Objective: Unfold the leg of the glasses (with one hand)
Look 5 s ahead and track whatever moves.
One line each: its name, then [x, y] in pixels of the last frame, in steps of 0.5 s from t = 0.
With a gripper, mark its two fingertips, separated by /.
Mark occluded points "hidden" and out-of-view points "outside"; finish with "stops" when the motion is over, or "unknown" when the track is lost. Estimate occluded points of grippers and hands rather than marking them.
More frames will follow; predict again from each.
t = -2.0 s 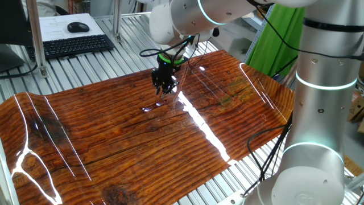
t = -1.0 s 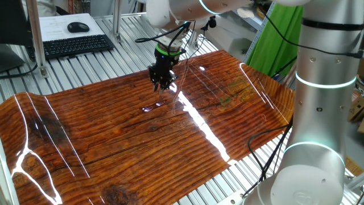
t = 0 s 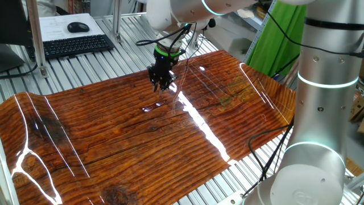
gripper: [156, 90]/[160, 92] [155, 93]/[159, 95] [156, 94]/[160, 97] [157, 95]/[161, 98] [157, 97]/[161, 99] stops

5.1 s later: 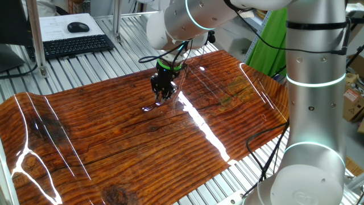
thin-framed eyeglasses: [153, 105] [153, 105] [153, 105] [153, 105] [153, 105] [152, 105] [152, 105] [150, 104] [146, 103] [144, 102] [141, 102]
gripper: [158, 99]/[161, 101] [159, 98]/[160, 98] [160, 98]/[160, 98] [158, 97]/[161, 100] [158, 97]/[161, 100] [159, 98]/[160, 99] [159, 98]/[159, 98] [156, 96]/[156, 96] [153, 93]/[153, 93] [151, 92]/[151, 92] [150, 90]/[150, 90]

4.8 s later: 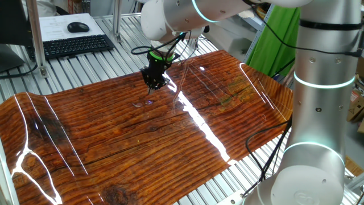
thin-framed eyeglasses: [143, 102] [139, 101] [135, 100] [133, 99] [132, 98] [131, 97] [129, 98] [124, 104] [119, 109] [117, 112] [117, 112]
gripper: [151, 91]/[151, 91] [147, 89]/[147, 89] [145, 86]/[145, 86] [144, 84]/[144, 84] [144, 81]/[144, 82] [144, 81]/[144, 81] [143, 81]/[143, 81] [141, 80]/[143, 82] [140, 81]/[144, 84] [138, 85]/[142, 88] [139, 89]/[141, 90]

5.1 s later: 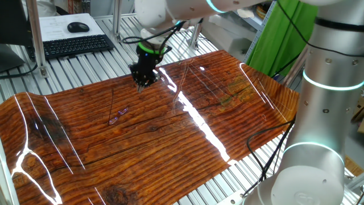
gripper: [139, 92]/[139, 92] [140, 99]/[140, 99] [140, 103]/[140, 103] [138, 103]/[143, 104] [138, 104]/[143, 104] [135, 104]/[140, 105] [128, 104]/[133, 106] [123, 107]/[128, 108] stops

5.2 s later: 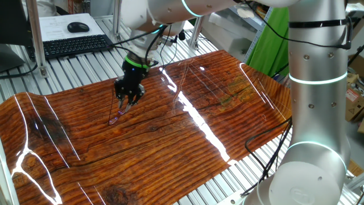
thin-framed eyeglasses: [117, 112] [117, 112] [117, 112] [117, 112] [116, 112] [115, 111] [114, 110] [112, 108] [112, 106] [112, 103] [111, 100]
gripper: [121, 108]/[125, 110] [119, 109]/[123, 111] [118, 111]/[123, 113] [118, 111]/[122, 113] [120, 112]/[120, 112] [119, 109]/[119, 109] [117, 107]/[117, 108] [115, 105]/[115, 105] [115, 99]/[115, 99] [116, 95]/[116, 95] [115, 89]/[115, 89]

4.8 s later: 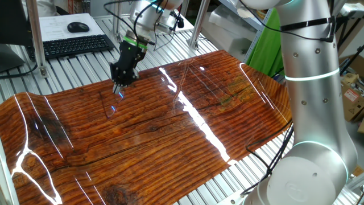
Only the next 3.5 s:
thin-framed eyeglasses: [112, 101] [110, 97] [110, 96] [110, 95] [113, 95] [119, 96] stops
gripper: [115, 93]/[116, 93] [115, 86]/[115, 86] [114, 85]/[114, 85] [115, 84]/[115, 84] [115, 83]/[115, 83] [113, 81]/[117, 84] [113, 79]/[117, 82] [117, 78]/[117, 78]

